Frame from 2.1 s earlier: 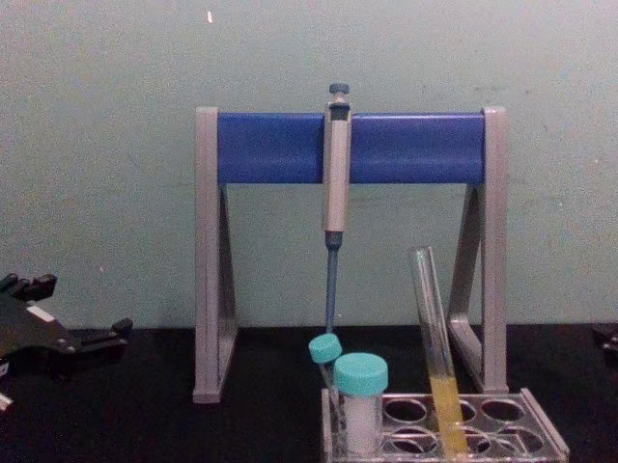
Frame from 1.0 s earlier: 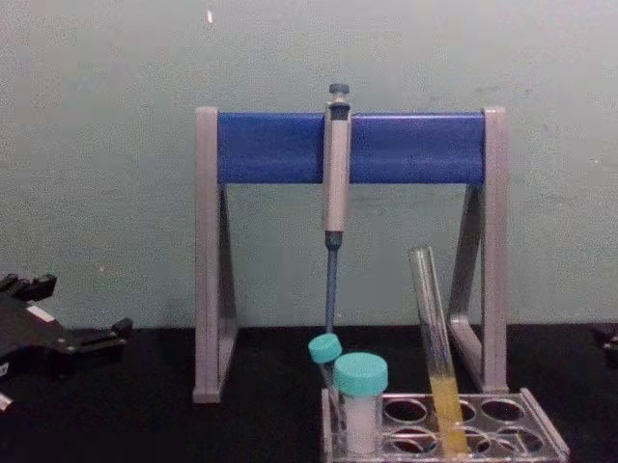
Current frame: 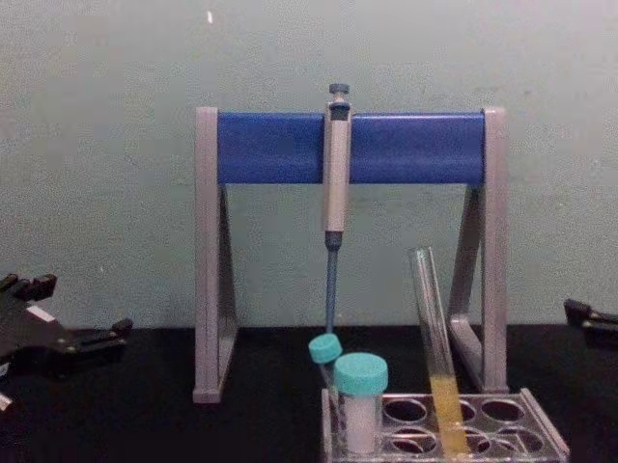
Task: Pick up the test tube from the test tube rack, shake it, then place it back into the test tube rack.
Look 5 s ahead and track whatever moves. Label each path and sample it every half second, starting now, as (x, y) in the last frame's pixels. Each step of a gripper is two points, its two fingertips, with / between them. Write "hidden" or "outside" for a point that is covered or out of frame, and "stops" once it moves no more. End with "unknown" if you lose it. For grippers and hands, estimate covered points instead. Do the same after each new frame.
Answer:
glass test tube with yellow liquid: (441, 367) (441, 367) (441, 367) (441, 367) (441, 367) (441, 367) (441, 367) (443, 367) (449, 365) (450, 354) (468, 269)
robot's right gripper: (573, 307)/outside (499, 307)/(561, 258) (430, 297)/(493, 259) (400, 302)/(464, 270) (394, 316)/(458, 287) (391, 317)/(454, 288) (393, 314)/(450, 288) (408, 307)/(437, 294) (417, 304)/(432, 297) (420, 292)/(436, 286) (445, 208)/(461, 202)

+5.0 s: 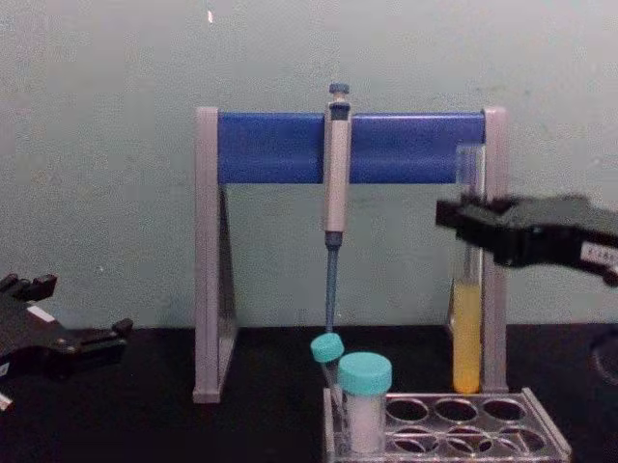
glass test tube with yellow liquid: (468, 269) (489, 216) (486, 222) (469, 233) (494, 267) (565, 261) (505, 230) (469, 223) (525, 248) (541, 246) (480, 222)
robot's right gripper: (445, 208)/(461, 202) (469, 158)/(487, 151) (470, 165)/(487, 158) (438, 170)/(454, 164) (471, 196)/(483, 190) (536, 200)/(550, 192) (481, 173)/(495, 165) (431, 153)/(443, 149) (513, 182)/(523, 178) (524, 190)/(537, 182) (449, 155)/(462, 149)

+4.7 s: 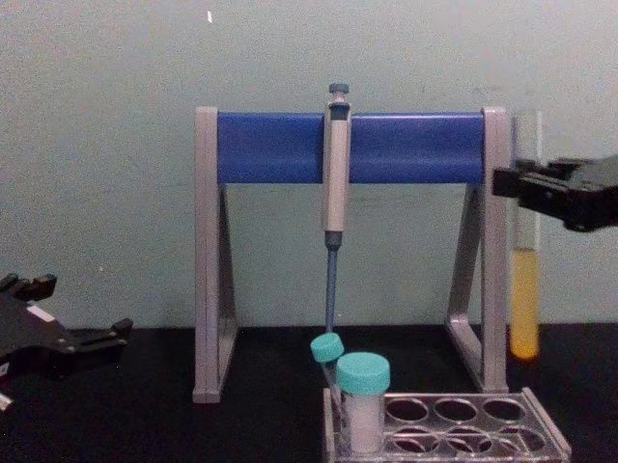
glass test tube with yellow liquid: (525, 234) (449, 213) (527, 253) (559, 261) (500, 233) (462, 235) (492, 269) (471, 280) (464, 298) (456, 315) (451, 333)
robot's right gripper: (498, 176)/(511, 169) (430, 146)/(441, 143) (485, 183)/(494, 178) (541, 203)/(553, 195) (473, 173)/(485, 167) (438, 166)/(449, 161) (468, 200)/(479, 194) (447, 217)/(459, 210) (436, 232)/(449, 225) (431, 251)/(443, 243) (426, 272)/(437, 265)

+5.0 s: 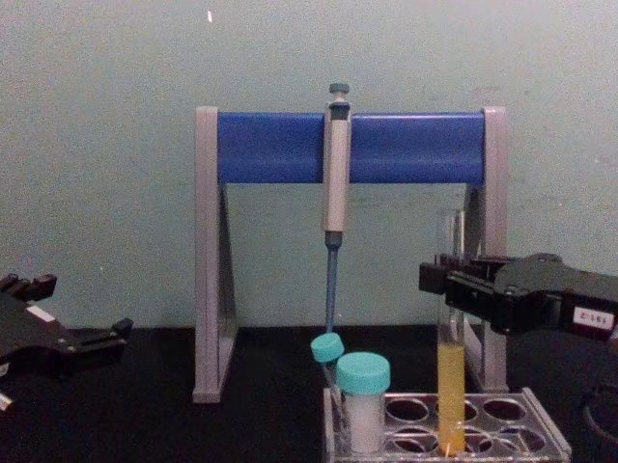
glass test tube with yellow liquid: (451, 333) (449, 353) (449, 359) (449, 364) (449, 366) stops
robot's right gripper: (426, 272)/(437, 265) (422, 294)/(434, 285) (421, 301)/(432, 293) (421, 306)/(432, 297) (420, 308)/(432, 300) (420, 308)/(432, 299) (418, 308)/(433, 297) (404, 317)/(442, 289) (401, 321)/(448, 287) (459, 209)/(520, 188) (537, 287)/(615, 266)

